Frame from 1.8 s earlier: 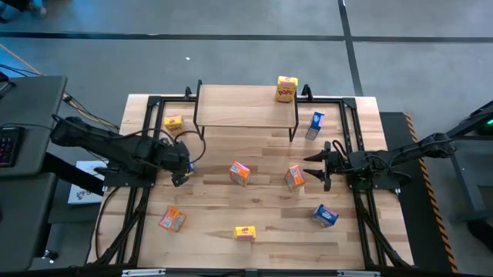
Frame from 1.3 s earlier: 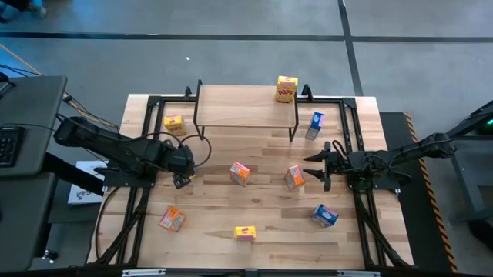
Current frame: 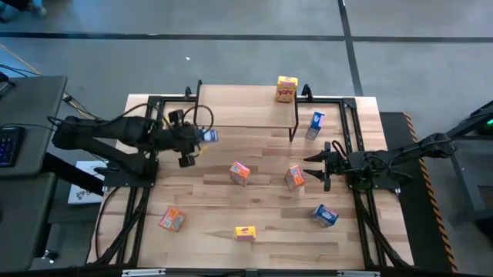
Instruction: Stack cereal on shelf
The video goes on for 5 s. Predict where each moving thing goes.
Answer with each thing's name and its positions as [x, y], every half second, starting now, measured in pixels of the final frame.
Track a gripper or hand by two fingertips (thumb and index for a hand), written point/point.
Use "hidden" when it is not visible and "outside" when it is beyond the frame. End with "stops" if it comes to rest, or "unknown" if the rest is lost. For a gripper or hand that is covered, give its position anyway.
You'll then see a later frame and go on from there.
blue cereal box: [206, 136] [212, 95] [212, 84] [213, 87] stops
human hand: outside outside outside outside [164, 273]/[163, 266] [167, 271]/[166, 262] [167, 270]/[166, 260] [167, 269]/[166, 259] [166, 269]/[166, 258] [165, 269]/[165, 256] [163, 270]/[161, 258]
robot's left gripper: [198, 130]/[200, 139] [202, 91]/[205, 100] [206, 80]/[208, 89] [208, 85]/[209, 93] [210, 86]/[210, 94] [211, 86]/[211, 94] [211, 86]/[211, 95] [213, 82]/[213, 93] [212, 80]/[213, 92] [212, 78]/[213, 91] [210, 76]/[212, 90]

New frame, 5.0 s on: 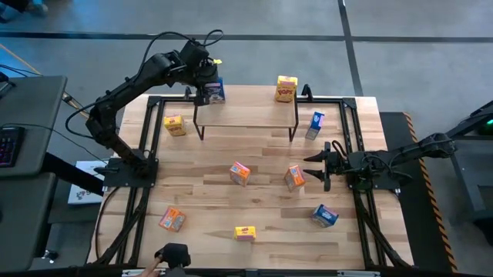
human hand: [163, 270]/[161, 258] [150, 275]/[147, 269] outside outside outside outside outside outside outside outside outside
robot's left gripper: [210, 76]/[212, 90] [204, 73]/[208, 87] [200, 93]/[203, 107] [197, 106]/[197, 121] [208, 110]/[210, 124] [215, 120]/[217, 134] [219, 133]/[221, 147] [214, 140]/[219, 153] stops
robot's right gripper: [303, 170]/[303, 160] [303, 170]/[303, 160] [303, 170]/[303, 160] [303, 170]/[303, 160] [303, 170]/[303, 160] [303, 170]/[303, 160] [304, 176]/[303, 163] [304, 179]/[303, 163] [304, 175]/[303, 162] [306, 152]/[309, 141] [298, 160]/[308, 154]

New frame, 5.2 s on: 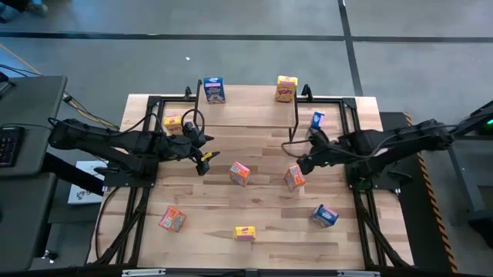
orange cereal box: [294, 178] [294, 178] [294, 178] [294, 178] [294, 178] [278, 161] [263, 134] [253, 75] [250, 69] [249, 88] [254, 98]
robot's right gripper: [297, 162]/[309, 155] [291, 173]/[305, 166] [291, 181]/[304, 173] [293, 180]/[302, 174] [294, 180]/[300, 176] [285, 175]/[289, 170] [271, 136]/[274, 129] [265, 77]/[269, 68] [259, 77]/[262, 68] [255, 94]/[255, 86] [262, 102]/[262, 95]

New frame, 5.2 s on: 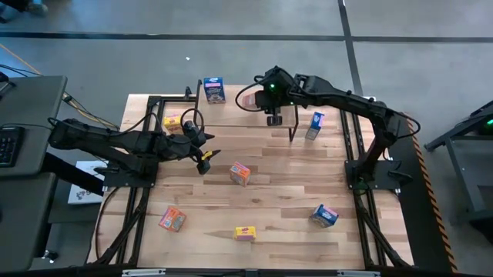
orange cereal box: [257, 102] [255, 105] [253, 109] [252, 114] [249, 127] [248, 132] stops
robot's left gripper: [215, 137]/[220, 150] [217, 121]/[224, 135] [219, 123]/[226, 138] [219, 116]/[227, 132] [223, 123]/[229, 141] [229, 118]/[234, 136] [238, 125]/[241, 143] [241, 126]/[243, 142] stops
robot's right gripper: [260, 105]/[260, 97] [258, 110]/[258, 102] [258, 113]/[257, 105] [257, 117]/[256, 110] [252, 132]/[251, 124] [252, 140]/[250, 132] [250, 140]/[248, 132] [248, 139]/[247, 131] [248, 138]/[247, 130] [248, 139]/[247, 129] [251, 137]/[250, 121]

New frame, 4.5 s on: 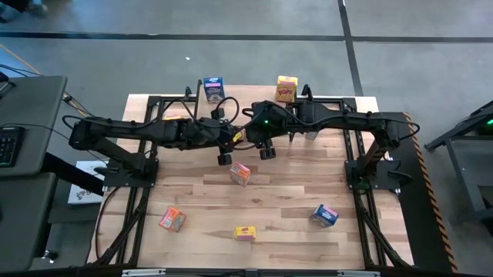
orange cereal box: [246, 135] [245, 133] [246, 126] [249, 116] [247, 106] [245, 99] stops
robot's left gripper: [241, 130]/[243, 140] [240, 129]/[241, 139] [241, 123]/[243, 133] [240, 109]/[243, 117] [239, 100]/[244, 107] [239, 96]/[244, 102] stops
robot's right gripper: [248, 139]/[247, 129] [251, 137]/[250, 121] [264, 131]/[264, 113] [270, 129]/[271, 111] stops

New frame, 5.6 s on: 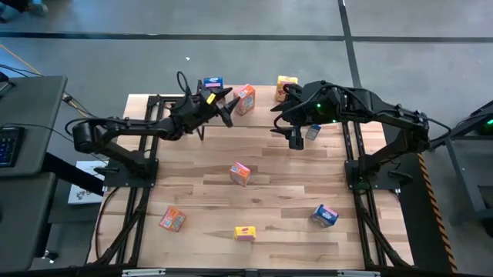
robot's left gripper: [233, 88]/[240, 97] [236, 101]/[241, 111] [233, 113]/[239, 123] [236, 111]/[242, 121] [236, 107]/[242, 116] [238, 106]/[244, 114] [239, 101]/[245, 110] [238, 100]/[245, 108] [241, 111]/[247, 120] [243, 108]/[249, 117] [246, 106]/[252, 115]

